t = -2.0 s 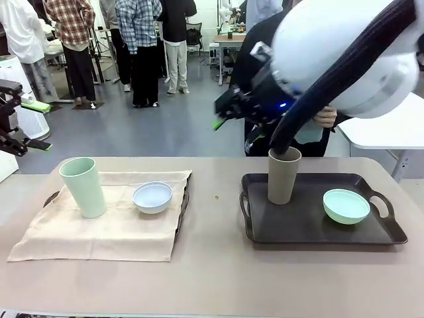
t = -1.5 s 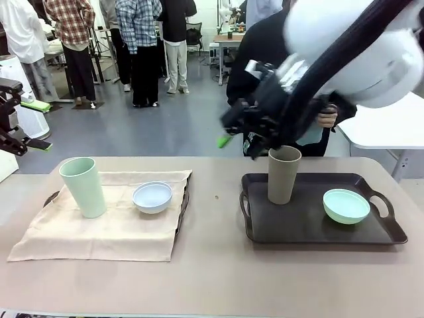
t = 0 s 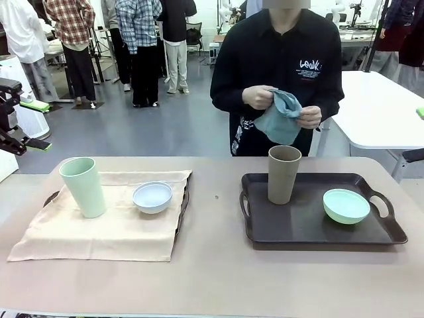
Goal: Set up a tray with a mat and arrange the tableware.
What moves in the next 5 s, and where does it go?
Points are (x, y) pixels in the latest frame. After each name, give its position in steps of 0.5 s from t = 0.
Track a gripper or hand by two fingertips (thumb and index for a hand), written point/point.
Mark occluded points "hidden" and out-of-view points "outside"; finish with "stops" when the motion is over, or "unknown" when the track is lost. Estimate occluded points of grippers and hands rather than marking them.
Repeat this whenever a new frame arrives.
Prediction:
blue cloth mat: (280, 117) (283, 114) (286, 111) (290, 109) (293, 109) (296, 109) (295, 116) (281, 121) (280, 121) (280, 122) (287, 125)
hand on the left: (276, 89)/(273, 95) (272, 89)/(267, 96) (268, 90)/(261, 97) (267, 89)/(259, 97) (279, 82)/(272, 92) (291, 76)/(285, 87) (288, 86)/(284, 94) (285, 88)/(280, 96) (284, 95)/(279, 100) (271, 92)/(269, 99) (242, 93)/(238, 100)
hand on the right: (300, 111)/(297, 117) (304, 104)/(302, 111) (308, 98)/(306, 105) (309, 91)/(309, 98) (303, 84)/(302, 91) (297, 77)/(296, 83) (291, 83)/(293, 90) (281, 84)/(283, 93) (289, 90)/(283, 99) (298, 90)/(287, 97) (330, 89)/(321, 96)
robot's left gripper: (47, 111)/(50, 147) (47, 111)/(50, 147) (47, 111)/(50, 147) (57, 113)/(60, 145) (170, 170)/(164, 165) (183, 184)/(178, 172) (225, 180)/(221, 162) (272, 198)/(269, 172) (264, 196)/(262, 172) (262, 167)/(257, 147) (262, 166)/(256, 147)
robot's right gripper: (406, 157)/(418, 116) (396, 155)/(405, 116) (397, 155)/(406, 115) (397, 150)/(400, 114) (421, 148)/(387, 130) outside/(392, 143) (403, 169)/(363, 162) (388, 180)/(351, 174) stops

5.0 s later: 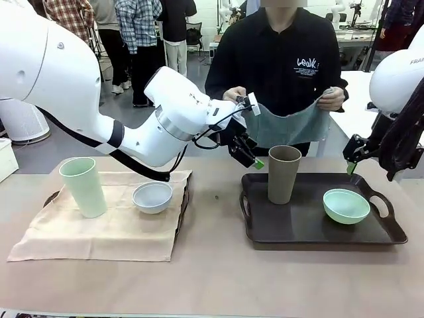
tall brown cup: (284, 175) (284, 175) (285, 175) (286, 176) (288, 177) (290, 178) (291, 178) (288, 175) (287, 140) (288, 121) (288, 128)
mint green bowl: (346, 206) (346, 206) (346, 206) (346, 206) (346, 206) (346, 207) (345, 208) (343, 204) (347, 168) (358, 149) (354, 155)
blue cloth mat: (287, 125) (287, 108) (284, 105) (279, 109) (274, 114) (273, 114) (275, 112) (272, 113) (265, 118) (264, 126) (276, 117)
hand on the left: (242, 93)/(238, 100) (237, 82)/(239, 89) (245, 75)/(248, 82) (262, 71)/(262, 79) (279, 67)/(275, 76) (281, 66)/(278, 74) (274, 66)/(273, 73) (275, 68)/(275, 74) (276, 74)/(273, 79) (278, 84)/(274, 87) (243, 106)/(240, 112)
hand on the right: (330, 89)/(321, 96) (342, 83)/(334, 89) (335, 78)/(328, 84) (315, 75)/(309, 80) (295, 71)/(290, 76) (292, 75)/(288, 80) (302, 84)/(298, 89) (293, 73)/(290, 80) (283, 72)/(284, 78) (286, 79)/(288, 85) (320, 72)/(322, 79)
robot's left gripper: (262, 166)/(256, 147) (263, 171)/(258, 155) (269, 184)/(264, 167) (280, 182)/(275, 165) (288, 186)/(283, 170) (293, 179)/(291, 173) (294, 178)/(293, 175) (291, 182)/(286, 167) (288, 149)/(281, 132) (290, 130)/(282, 111) (290, 135)/(282, 117)
robot's right gripper: (388, 179)/(351, 173) (387, 189)/(351, 183) (390, 197)/(354, 191) (389, 207)/(353, 201) (384, 208)/(349, 204) (370, 211)/(361, 210) (368, 212)/(361, 212) (364, 207)/(363, 207) (366, 170)/(365, 170) (381, 151)/(380, 151) (378, 156)/(376, 156)

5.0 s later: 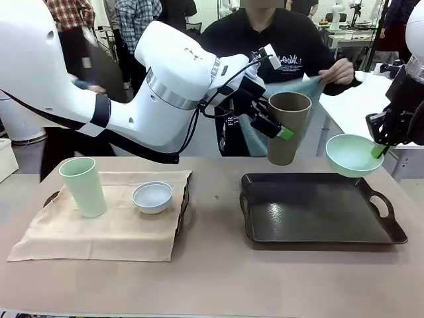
tall brown cup: (288, 128) (289, 126) (289, 126) (289, 126) (289, 126) (289, 126) (289, 126) (289, 126) (286, 156) (291, 160) (291, 167)
mint green bowl: (354, 155) (354, 155) (354, 155) (354, 155) (354, 155) (354, 155) (354, 155) (354, 155) (347, 172) (344, 182) (342, 194)
blue cloth mat: (276, 117) (288, 118) (306, 166) (317, 198) (322, 216) (323, 222) stops
hand on the left: (243, 106)/(240, 112) (225, 97)/(229, 101) (244, 174)/(239, 177) (253, 210)/(252, 220) (244, 199)/(240, 210) (242, 172)/(236, 182) (242, 156)/(237, 161) (256, 140)/(252, 144) (276, 124)/(272, 130) (283, 129)/(278, 133) outside
hand on the right: (320, 72)/(322, 79) (361, 73)/(357, 82) (388, 156)/(387, 168) (403, 203)/(411, 217) (390, 195)/(410, 210) (362, 172)/(371, 179) (329, 149)/(332, 155) (302, 135)/(298, 141) (291, 126)/(288, 132) (292, 128)/(291, 134) outside
robot's left gripper: (290, 135)/(282, 117) (291, 134)/(283, 115) (291, 134)/(283, 115) (291, 134)/(283, 115) (291, 134)/(283, 115) (291, 134)/(283, 115) (291, 134)/(283, 115) (291, 134)/(283, 115) (287, 161)/(281, 144) (294, 167)/(288, 150) (292, 173)/(287, 156)
robot's right gripper: (378, 156)/(376, 156) (378, 156)/(376, 156) (378, 156)/(376, 156) (378, 156)/(376, 156) (378, 156)/(376, 156) (378, 156)/(376, 156) (378, 156)/(376, 156) (378, 156)/(376, 156) (370, 173)/(369, 173) (366, 184)/(364, 184) (363, 196)/(361, 196)

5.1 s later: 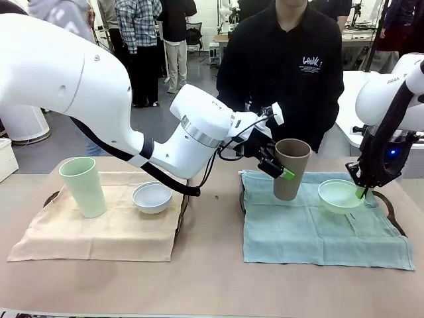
tall brown cup: (291, 169) (295, 181) stops
robot's left gripper: (292, 176)/(287, 159) (296, 189)/(294, 170) (296, 189)/(295, 170) (296, 189)/(294, 169) (282, 198)/(277, 182) (258, 186)/(248, 173) (210, 164)/(186, 152) (212, 168)/(188, 156) (213, 166)/(190, 154) (213, 166)/(190, 154) (148, 163)/(119, 157)
robot's right gripper: (362, 198)/(361, 197) (360, 194)/(359, 194) (359, 199)/(357, 199) (375, 197)/(346, 193) (378, 187)/(349, 183) (396, 184)/(362, 179) outside/(386, 167) outside/(386, 170) outside/(385, 170) outside/(385, 170) outside/(412, 162)

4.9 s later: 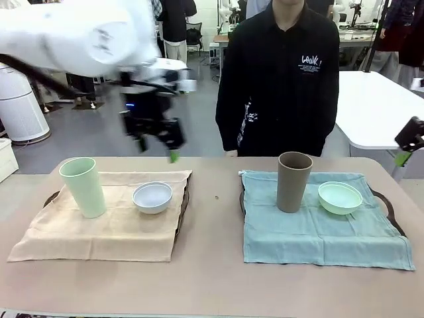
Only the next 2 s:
hand on the left: (236, 158)/(232, 164) (237, 156)/(233, 162) (228, 156)/(224, 162) (213, 158)/(209, 164) (203, 160)/(199, 166)
hand on the right: outside (307, 159)/(309, 166) outside outside (277, 158)/(280, 165)
robot's left gripper: (174, 161)/(147, 152) (77, 175)/(43, 178) (51, 136)/(31, 154) (40, 123)/(39, 148) (16, 63)/(49, 103)
robot's right gripper: outside/(399, 164) outside outside/(423, 135) outside outside

